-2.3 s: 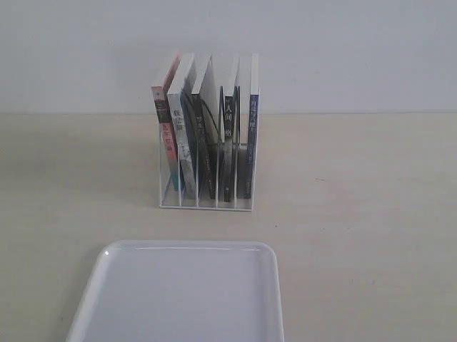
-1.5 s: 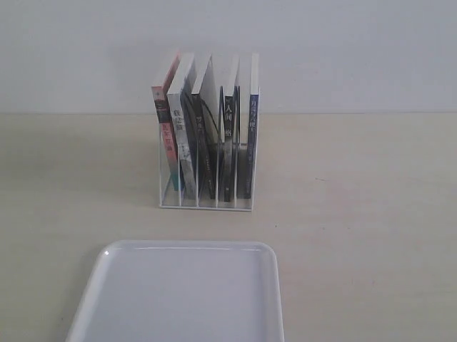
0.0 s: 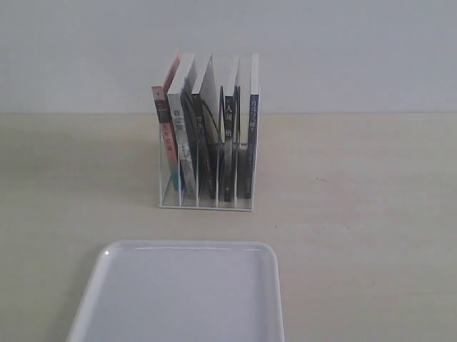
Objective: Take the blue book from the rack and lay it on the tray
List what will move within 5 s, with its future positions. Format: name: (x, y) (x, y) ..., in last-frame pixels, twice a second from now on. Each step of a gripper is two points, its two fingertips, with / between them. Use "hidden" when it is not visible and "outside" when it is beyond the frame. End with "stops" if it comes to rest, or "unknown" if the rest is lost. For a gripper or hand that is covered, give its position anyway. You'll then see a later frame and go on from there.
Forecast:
robot's right gripper: outside (419, 206)/(419, 206) (297, 177)/(297, 177) (256, 129)/(257, 129) (248, 143)/(248, 143) (239, 145)/(239, 145) (198, 58)/(216, 53) (178, 55)/(204, 52) (193, 84)/(217, 81) (198, 91)/(205, 90) (200, 82)/(208, 81)

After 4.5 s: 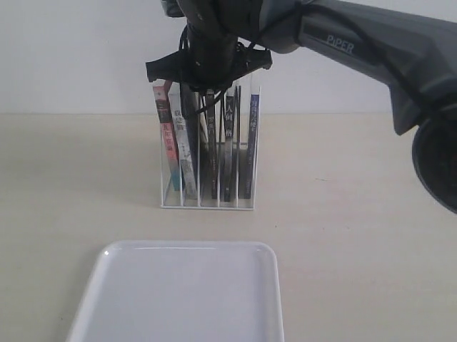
dark brown book: (212, 127) (212, 121) (211, 115) (211, 113) (213, 126) (216, 133) stops
black book with white characters: (229, 128) (229, 128) (229, 128) (229, 128) (229, 128) (229, 128) (229, 128) (229, 128) (229, 128) (233, 125) (236, 102)
robot's right gripper: (198, 91)/(205, 90) (200, 82)/(208, 81) (201, 66)/(209, 65) (200, 75)/(208, 74) (202, 80)/(210, 80) (193, 73)/(217, 72) (209, 54)/(234, 51) (223, 67)/(247, 64) (217, 90)/(239, 87) (225, 88)/(232, 87) (230, 47)/(238, 46)

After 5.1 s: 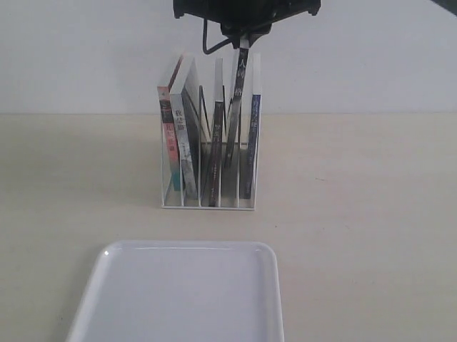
blue book: (251, 127) (251, 127) (251, 127) (251, 127) (251, 127) (251, 127) (252, 127) (254, 117) (258, 90) (277, 51) (286, 37)
black book with white characters: (236, 96) (235, 111) (233, 132) stops
robot's right gripper: (232, 42)/(240, 42) (229, 62)/(237, 61) (215, 71)/(239, 69) (224, 42)/(253, 40) (252, 63)/(279, 59) (238, 79)/(264, 76) (238, 92)/(259, 89) (244, 90)/(252, 89) (254, 38)/(263, 38) outside outside

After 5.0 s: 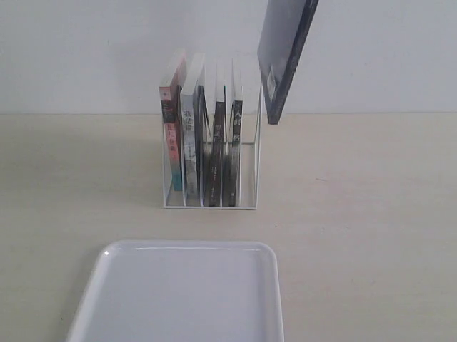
blue book: (286, 37) (281, 118) (276, 200) (268, 265) (247, 264) (247, 255) (238, 255) (230, 259) (223, 263) (219, 266) (213, 276)
robot's right gripper: outside outside (242, 110)/(257, 108) (249, 181)/(262, 179) (224, 193)/(236, 191) (229, 196)/(240, 194) (205, 200)/(216, 197) (188, 207)/(200, 204) (184, 214)/(196, 211) (175, 218)/(188, 215) (125, 252)/(176, 243)

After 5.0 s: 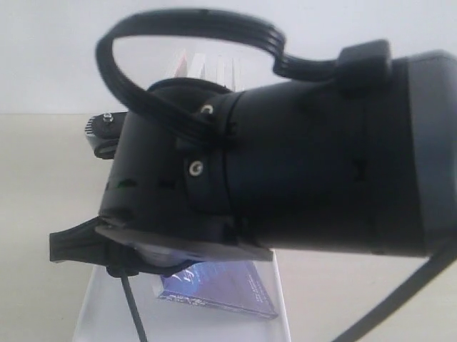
blue book: (213, 276) (180, 295) (174, 299) stops
robot's right gripper: (125, 252)/(176, 243) (97, 236)/(150, 229) (149, 192)/(202, 182) (233, 179)/(269, 164) (293, 236)/(293, 235) (288, 229)/(289, 229) (296, 233)/(296, 233) outside outside outside outside

